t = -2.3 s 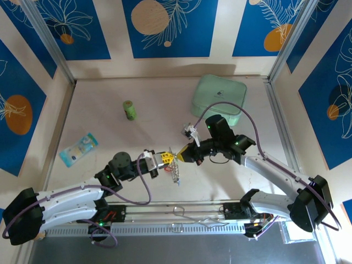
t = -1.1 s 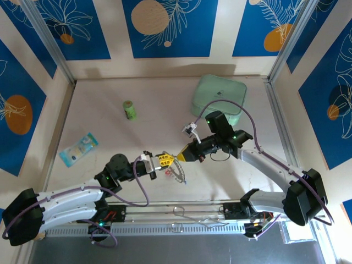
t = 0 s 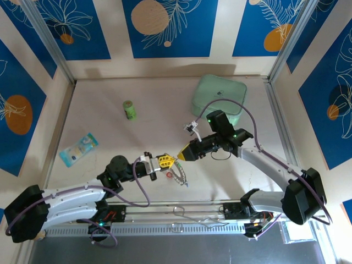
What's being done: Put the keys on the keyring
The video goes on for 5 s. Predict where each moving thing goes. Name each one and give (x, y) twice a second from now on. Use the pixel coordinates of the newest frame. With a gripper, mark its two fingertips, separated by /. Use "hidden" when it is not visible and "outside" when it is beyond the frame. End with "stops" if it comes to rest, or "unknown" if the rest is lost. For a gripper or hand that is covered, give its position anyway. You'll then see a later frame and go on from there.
robot's left gripper: (174, 160)/(174, 160) (176, 159)/(176, 159) (177, 160)/(177, 160) (177, 162)/(177, 163) (178, 164)/(178, 164) (178, 166)/(178, 166) (179, 166)/(179, 166) (173, 156)/(175, 165) (175, 164)/(176, 170) (177, 163)/(178, 169) (177, 166)/(177, 167)
robot's right gripper: (178, 157)/(180, 154) (183, 162)/(184, 158) (183, 164)/(183, 161) (185, 166)/(185, 162) (183, 168)/(183, 164) (181, 169)/(182, 163) (181, 167)/(181, 167) (182, 162)/(182, 161) (181, 163)/(181, 162) (180, 165)/(180, 164) (183, 166)/(183, 159)

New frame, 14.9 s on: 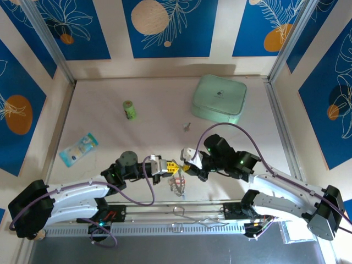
robot's right gripper: (184, 168)/(184, 168) (188, 168)/(189, 163) (185, 170)/(186, 164) (188, 171)/(188, 166) (186, 172)/(186, 166) (185, 172)/(185, 164) (183, 170)/(184, 166) (183, 167)/(183, 166) (182, 168)/(182, 168) (182, 172)/(181, 165) (185, 171)/(185, 164)

